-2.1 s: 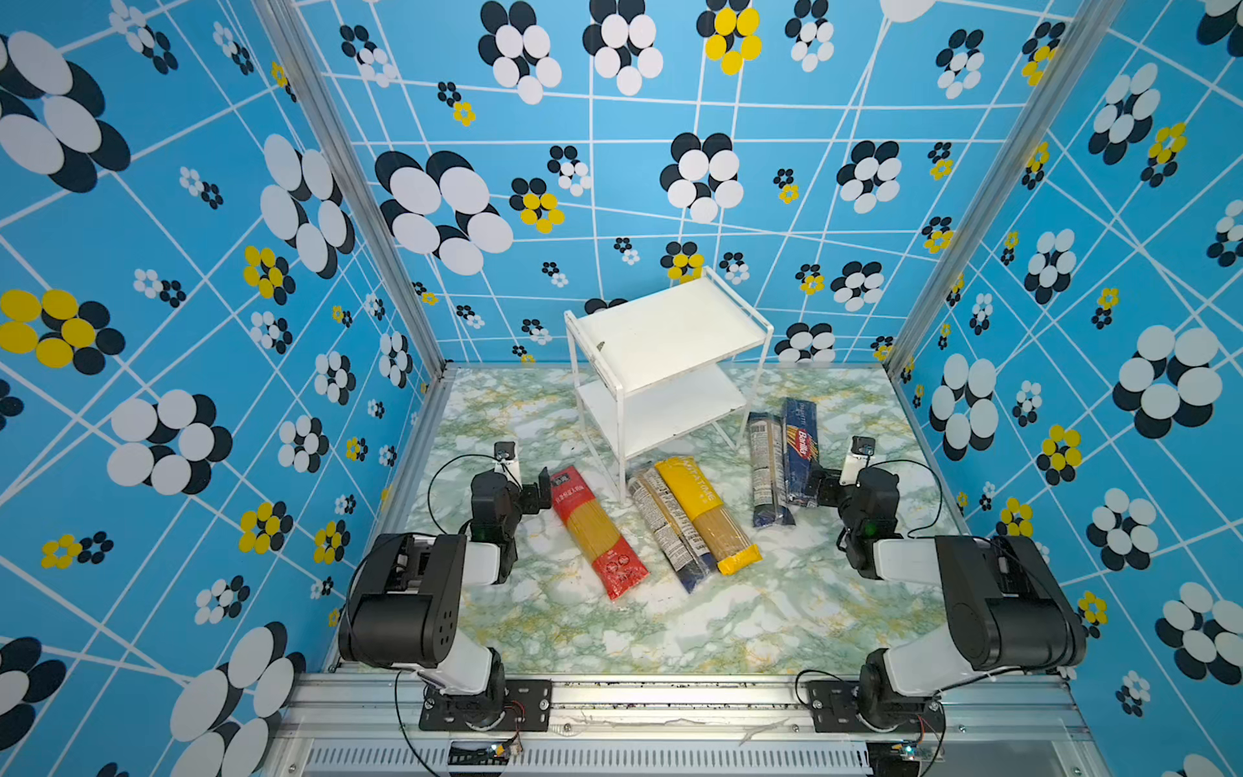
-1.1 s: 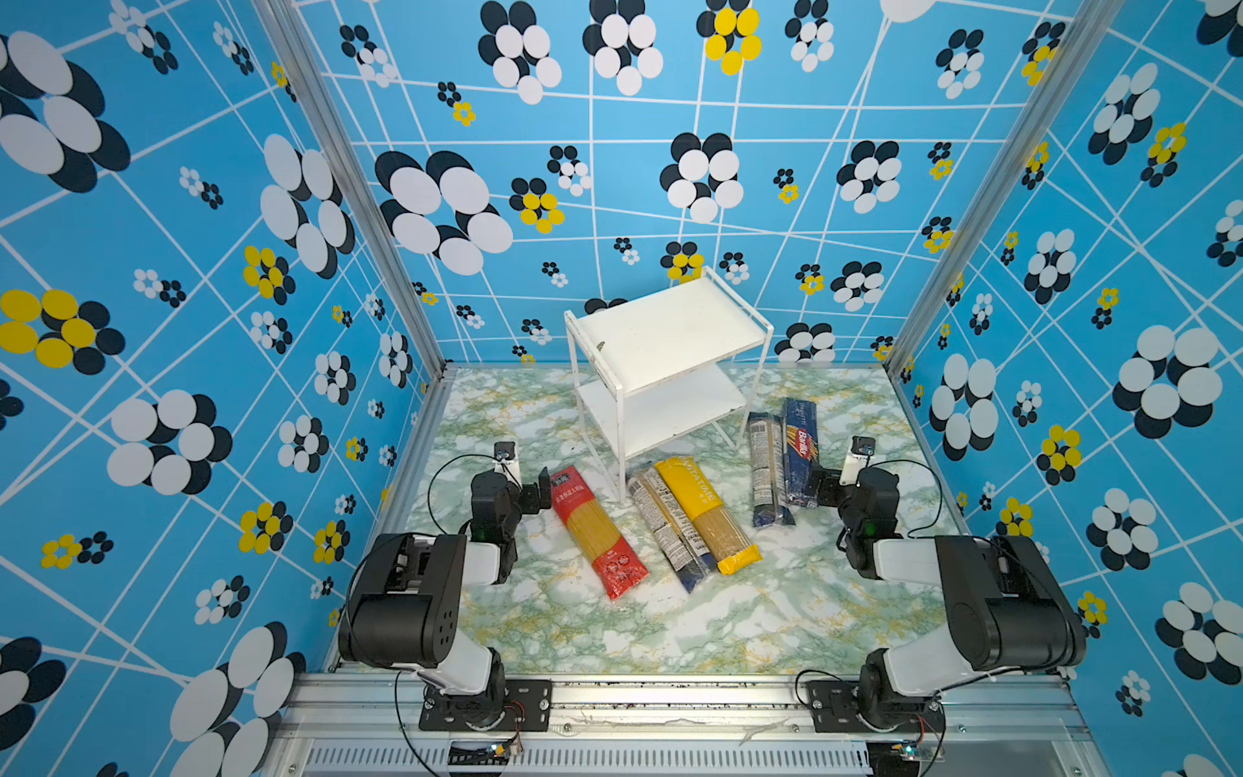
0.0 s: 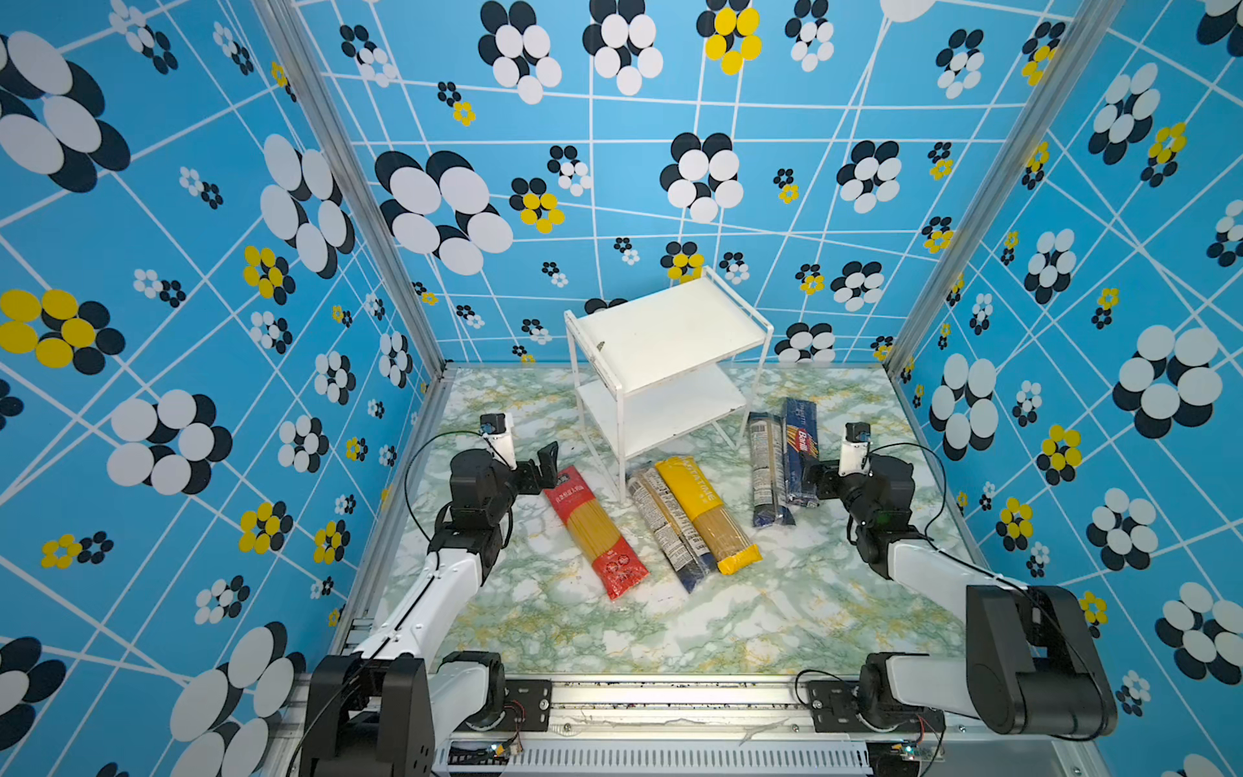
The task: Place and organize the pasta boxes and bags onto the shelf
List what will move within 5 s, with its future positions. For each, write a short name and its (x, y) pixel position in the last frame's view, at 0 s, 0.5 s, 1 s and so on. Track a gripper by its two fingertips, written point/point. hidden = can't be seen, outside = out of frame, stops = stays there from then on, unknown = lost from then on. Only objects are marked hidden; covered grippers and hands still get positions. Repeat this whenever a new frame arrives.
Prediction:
red spaghetti bag: (592, 530) (592, 530) (592, 530) (592, 530) (592, 530) (592, 530) (598, 536) (610, 550) stops
robot's left gripper: (511, 445)/(557, 445) (538, 487)/(571, 465) (544, 516)/(575, 483) (533, 471)/(564, 438) (534, 476)/(564, 443) (542, 467)/(569, 434) (549, 470)/(575, 437) (553, 498)/(581, 465) (536, 510)/(568, 476) (518, 524)/(553, 493) (515, 536)/(550, 506)
robot's right gripper: (800, 454)/(844, 450) (750, 477)/(786, 459) (718, 518)/(749, 489) (724, 526)/(756, 497) (727, 526)/(759, 499) (727, 526)/(759, 499) (727, 526)/(759, 499) (724, 531)/(754, 503) (682, 573)/(701, 533) (645, 592)/(661, 551) (629, 584)/(647, 545)

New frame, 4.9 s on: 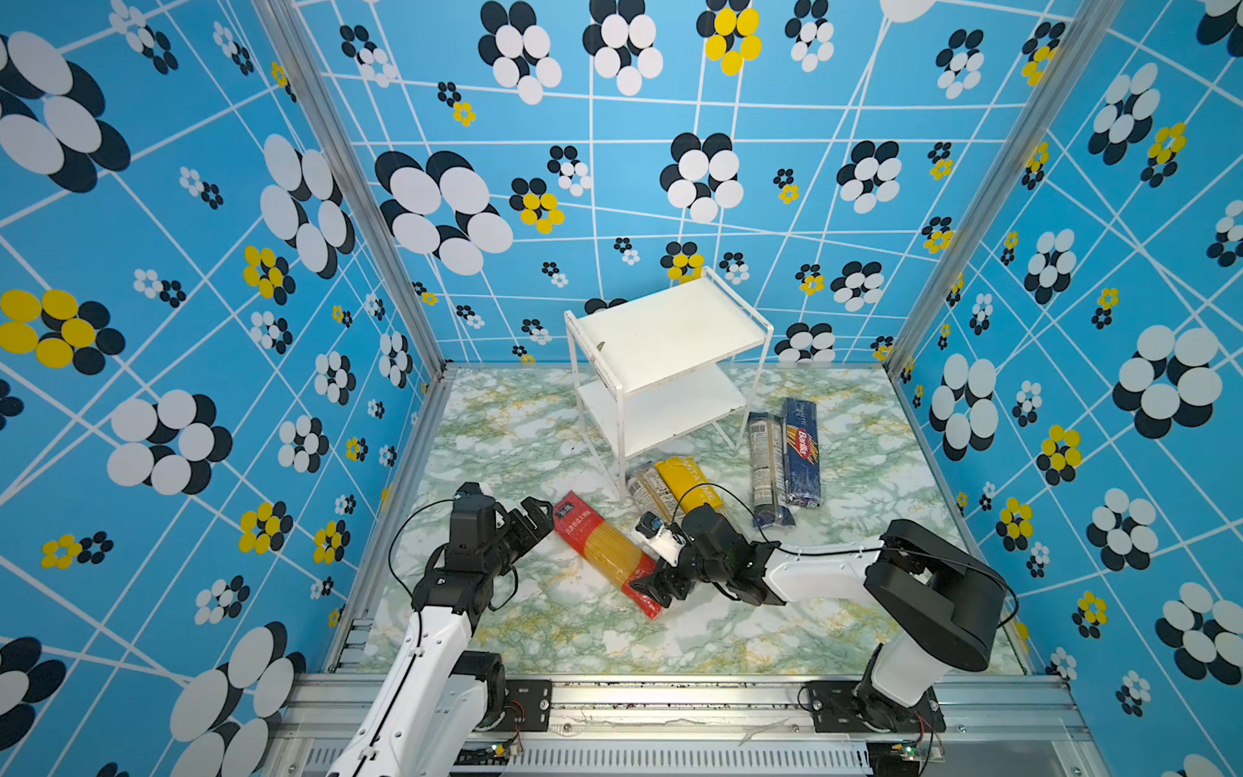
robot's right gripper: (631, 585)/(649, 546) (621, 589)/(641, 550) (620, 592)/(642, 553) (622, 593)/(642, 557) (623, 591)/(641, 559) (624, 585)/(637, 563) (622, 579)/(632, 563) (621, 578)/(629, 564) (624, 573)/(631, 561) (638, 568)/(646, 558) (652, 567)/(659, 557)

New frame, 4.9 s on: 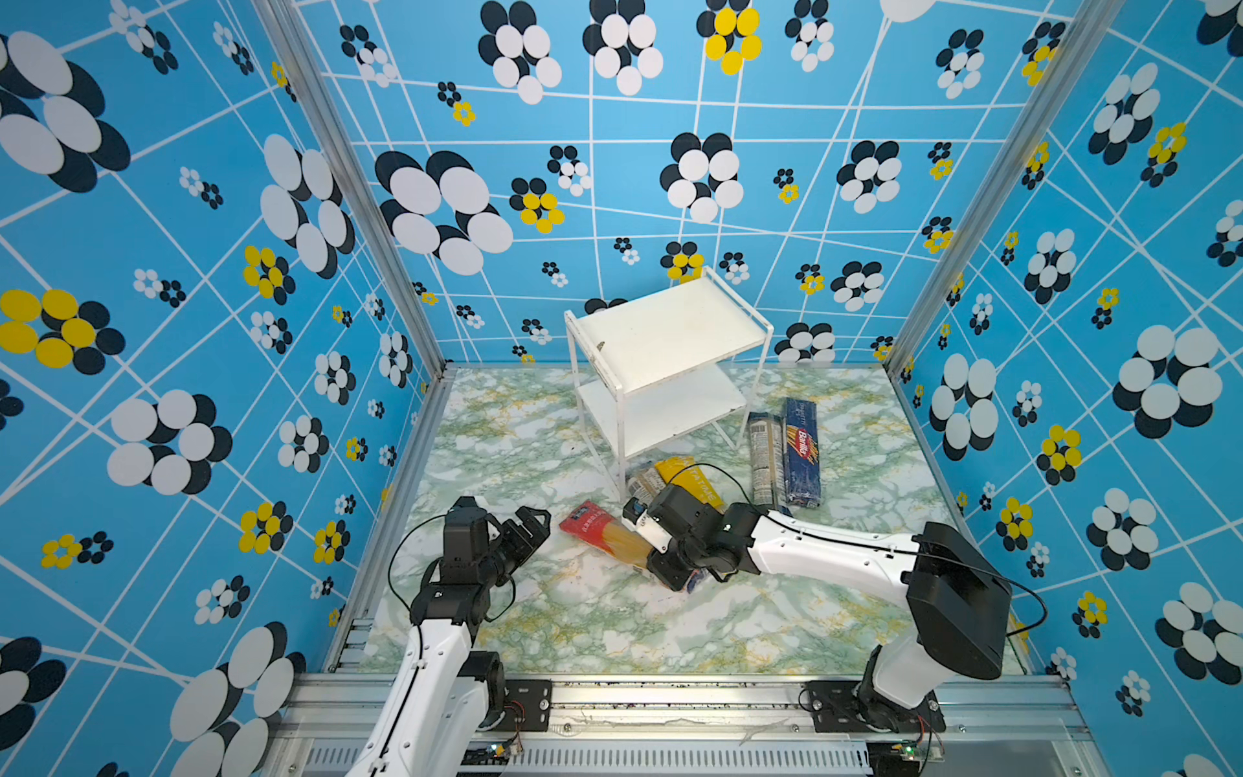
red spaghetti bag: (625, 544) (639, 530) (656, 516) (673, 505) (700, 489) (730, 453) (735, 406) (717, 363) (695, 328) (669, 314) (650, 311)
robot's right gripper: (649, 567)/(656, 557) (665, 556)/(673, 546) (684, 547)/(693, 537) (704, 536)/(712, 526) (733, 523)/(743, 512) (766, 493)/(777, 482) (766, 454)/(779, 445) (754, 406)/(768, 398) (715, 360)/(728, 354) (689, 350)/(702, 347) (658, 338)/(669, 338)

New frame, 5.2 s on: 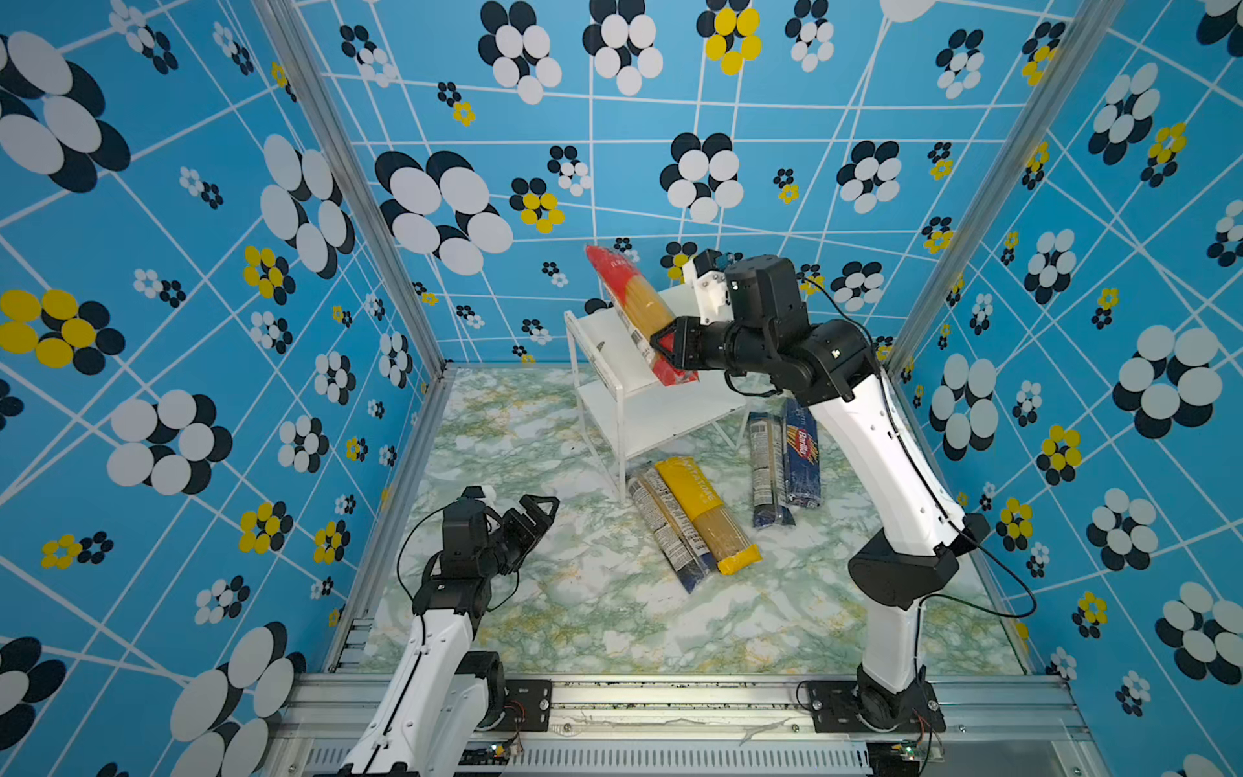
red spaghetti bag: (645, 311) (634, 313) (625, 320) (621, 327) (620, 331) (617, 334) stops
robot's right gripper: (653, 339)/(665, 339) (643, 338)/(653, 339) (633, 345)/(644, 346) (629, 351)/(640, 352) (629, 355)/(640, 357) (627, 355)/(639, 356) (621, 349)/(638, 351) (620, 348)/(640, 351) (619, 345)/(644, 348) (623, 353)/(653, 352) (646, 370)/(677, 362)

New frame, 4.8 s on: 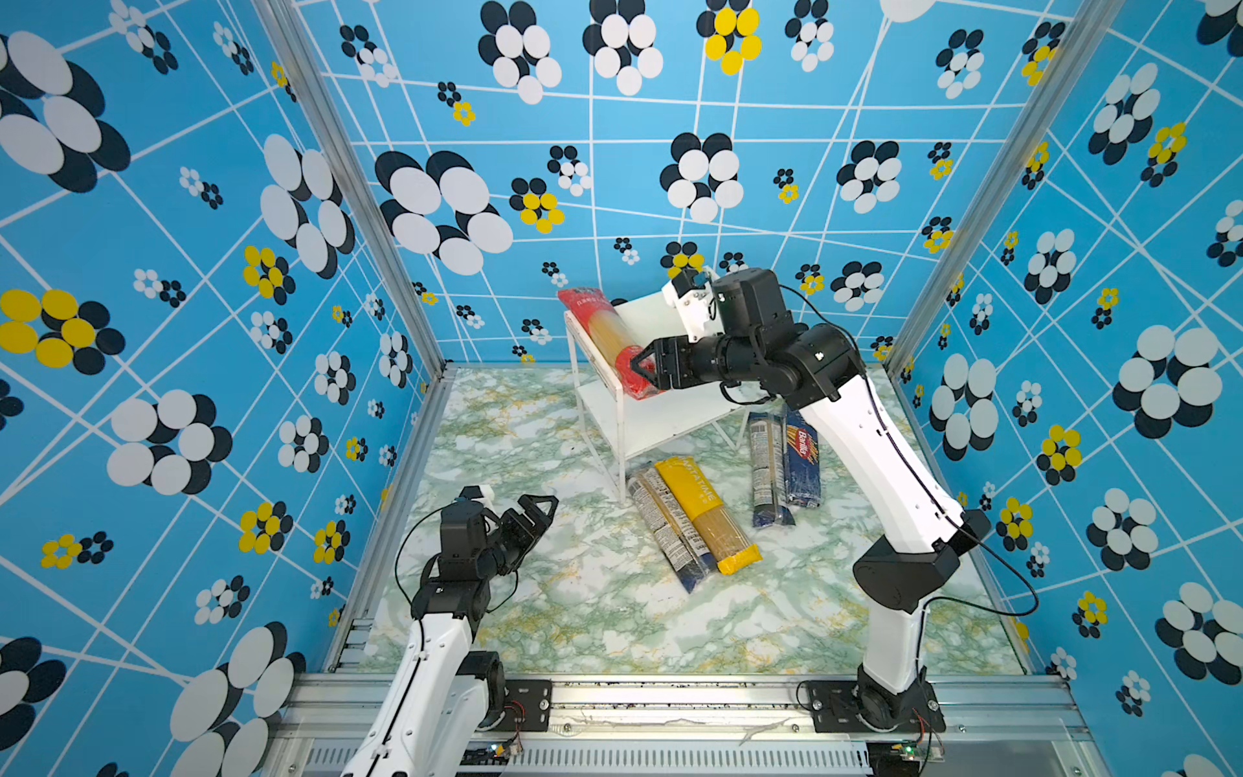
robot's left gripper: (532, 532)/(556, 499) (534, 531)/(557, 498) (549, 534)/(573, 503) (564, 542)/(592, 514) (576, 533)/(607, 506) (574, 531)/(606, 504) (573, 529)/(604, 503) (582, 531)/(615, 505) stops
robot's right gripper: (633, 364)/(664, 359) (667, 395)/(699, 385) (696, 455)/(729, 443) (708, 507)/(740, 497) (714, 521)/(748, 512) (707, 520)/(741, 510) (689, 528)/(722, 515) (691, 534)/(726, 520) (686, 538)/(720, 525) (678, 546)/(713, 532) (671, 553)/(706, 538)

